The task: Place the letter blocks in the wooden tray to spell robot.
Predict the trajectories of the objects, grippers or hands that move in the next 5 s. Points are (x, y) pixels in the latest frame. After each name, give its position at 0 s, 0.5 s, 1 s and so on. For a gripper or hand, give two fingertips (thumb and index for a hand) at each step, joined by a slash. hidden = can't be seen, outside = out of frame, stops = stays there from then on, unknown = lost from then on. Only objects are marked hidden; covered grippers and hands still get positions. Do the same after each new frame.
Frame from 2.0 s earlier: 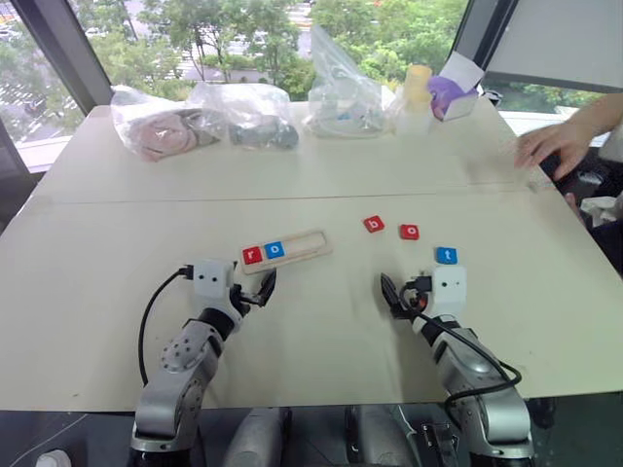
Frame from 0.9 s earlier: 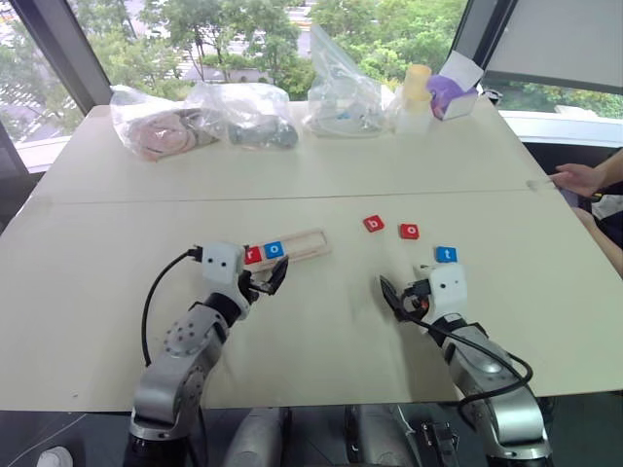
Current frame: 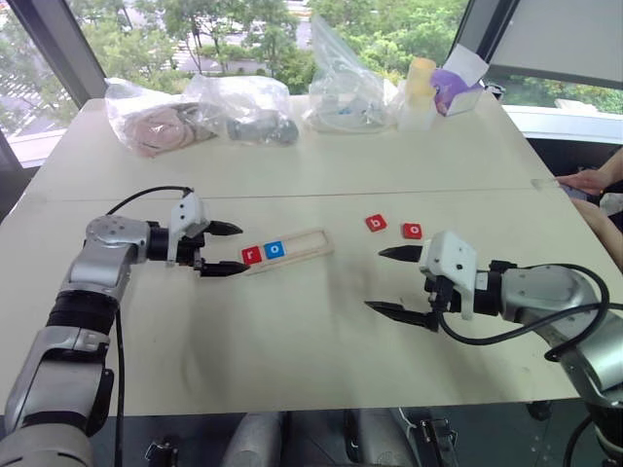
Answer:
wooden tray: (286, 251) (286, 249) (288, 248) (300, 264) (323, 298) (329, 311) (324, 311) stops
red letter r block: (252, 255) (251, 253) (254, 252) (265, 264) (286, 293) (291, 307) (285, 309) stops
blue letter o block: (274, 250) (274, 247) (276, 247) (287, 261) (310, 293) (317, 307) (310, 308) (304, 309) (304, 309) (306, 308) (309, 307)
red letter b block: (376, 222) (376, 222) (376, 222) (377, 223) (379, 224) (375, 223) (367, 222) (358, 221) (357, 221) (392, 260) (422, 297)
left gripper: (243, 232)/(250, 267) (252, 240)/(258, 273) (254, 240)/(260, 272) (264, 252)/(269, 284) (287, 279)/(289, 316) (286, 292)/(289, 332) (261, 295)/(267, 336) (237, 298)/(244, 341) (239, 274)/(251, 316) (251, 257)/(262, 298) (263, 238)/(274, 280)
right gripper: (364, 302)/(378, 253) (361, 309)/(377, 261) (361, 307)/(378, 259) (362, 306)/(378, 257) (363, 305)/(378, 256) (359, 293)/(374, 249) (351, 262)/(366, 231) (343, 231)/(358, 212) (337, 224)/(346, 207) (375, 258)/(388, 245) (407, 290)/(427, 278)
human hand on the left: (556, 179)/(563, 185) (565, 169)/(553, 177) (568, 173)/(556, 183) (570, 180)/(559, 190) (571, 184)/(563, 192) (566, 184)/(558, 190) (555, 183)/(547, 184) (543, 182)/(536, 179) (555, 183)/(539, 180) (565, 189)/(547, 183) (570, 193)/(552, 186)
human hand on the right: (572, 199)/(567, 198) (574, 203)/(569, 201) (579, 210)/(575, 209) (580, 213)/(576, 212) (583, 215)/(579, 214) (579, 214)/(575, 212) (569, 207)/(564, 206) (560, 201)/(554, 200) (562, 205)/(557, 203) (562, 200)/(555, 197) (567, 203)/(560, 200)

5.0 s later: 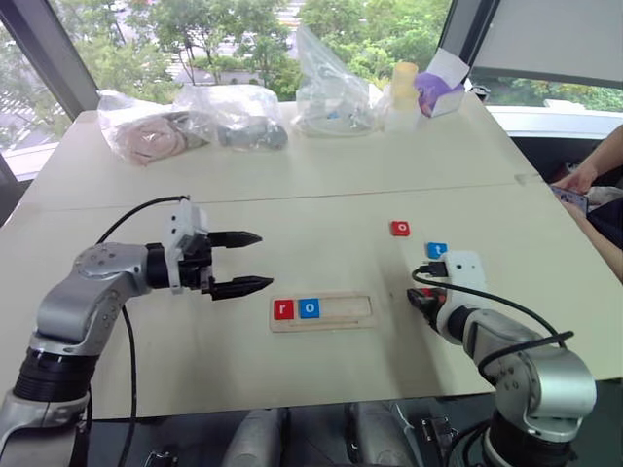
red letter b block: (422, 297) (423, 301) (425, 302) (410, 293) (348, 309) (334, 309) stops
red letter o block: (400, 228) (403, 229) (404, 229) (404, 229) (404, 229) (404, 229) (404, 229) (404, 229) (402, 228) (402, 228) (406, 242)
left gripper: (263, 238)/(274, 280) (270, 239)/(281, 281) (268, 249)/(280, 292) (268, 264)/(272, 312) (268, 262)/(273, 310) (269, 262)/(275, 311) (271, 261)/(277, 309) (272, 260)/(278, 307) (275, 262)/(284, 308) (279, 261)/(287, 309) (282, 260)/(290, 308)
right gripper: (407, 290)/(427, 278) (422, 304)/(440, 262) (419, 317)/(420, 277) (406, 305)/(406, 282) (346, 321)/(346, 297) (332, 322)/(332, 297) (328, 319)/(329, 296) (327, 324)/(329, 280) (388, 220)/(405, 202) (385, 230)/(399, 214) (397, 244)/(410, 229)
human hand on the left: (570, 193)/(552, 186) (574, 197)/(557, 192) (576, 197)/(559, 192) (575, 197)/(558, 192) (575, 197)/(558, 192) (573, 197)/(558, 192) (570, 197)/(557, 192) (562, 181)/(559, 192) (560, 180)/(558, 191) (561, 182)/(556, 189) (568, 195)/(558, 192)
human hand on the right: (567, 203)/(560, 200) (575, 212)/(569, 210) stops

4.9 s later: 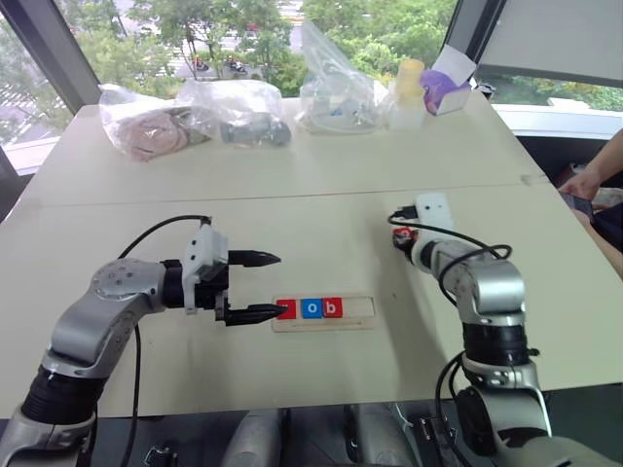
red letter o block: (403, 235) (419, 270) (434, 306) (430, 305) (422, 303) (378, 304) (361, 305) (357, 306) stops
left gripper: (281, 260)/(289, 308) (287, 260)/(294, 308) (292, 260)/(299, 307) (294, 256)/(301, 304) (293, 254)/(302, 302) (294, 257)/(303, 305) (294, 260)/(302, 308) (294, 260)/(302, 308) (293, 260)/(302, 308) (298, 257)/(306, 306) (300, 254)/(308, 302)
right gripper: (393, 237)/(406, 224) (411, 269)/(428, 251) (428, 302)/(451, 277) (430, 311)/(442, 279) (425, 314)/(428, 290) (381, 316)/(382, 292) (364, 313)/(364, 284) (361, 308)/(359, 269) (373, 285)/(382, 245) (408, 248)/(429, 225) (420, 250)/(439, 229)

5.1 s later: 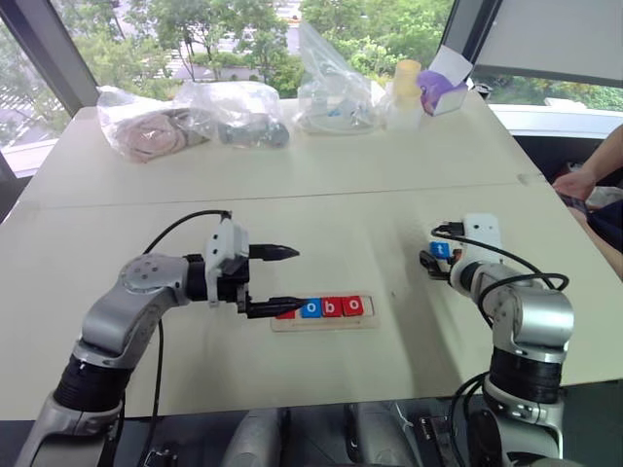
blue letter t block: (440, 250) (439, 261) (423, 295) (423, 307) (421, 305) (416, 302) (386, 301) (381, 302) (377, 302) (372, 304) (365, 305)
right gripper: (421, 252)/(439, 231) (426, 260)/(444, 247) (411, 293)/(432, 280) (415, 316)/(431, 283) (423, 328)/(422, 284) (413, 312)/(414, 290) (383, 311)/(384, 289) (379, 312)/(379, 289) (376, 313)/(375, 290) (370, 314)/(369, 291) (363, 314)/(362, 292)

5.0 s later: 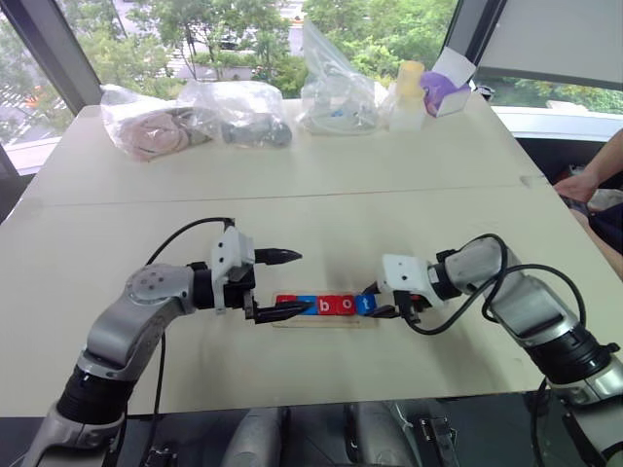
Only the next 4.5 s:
right gripper: (363, 314)/(362, 292) (362, 316)/(361, 294) (360, 326)/(356, 282) (381, 301)/(382, 258) (373, 299)/(375, 257) (371, 301)/(372, 258) (371, 302)/(370, 259) stops
human hand on the left: (562, 191)/(554, 187) (555, 180)/(556, 189) stops

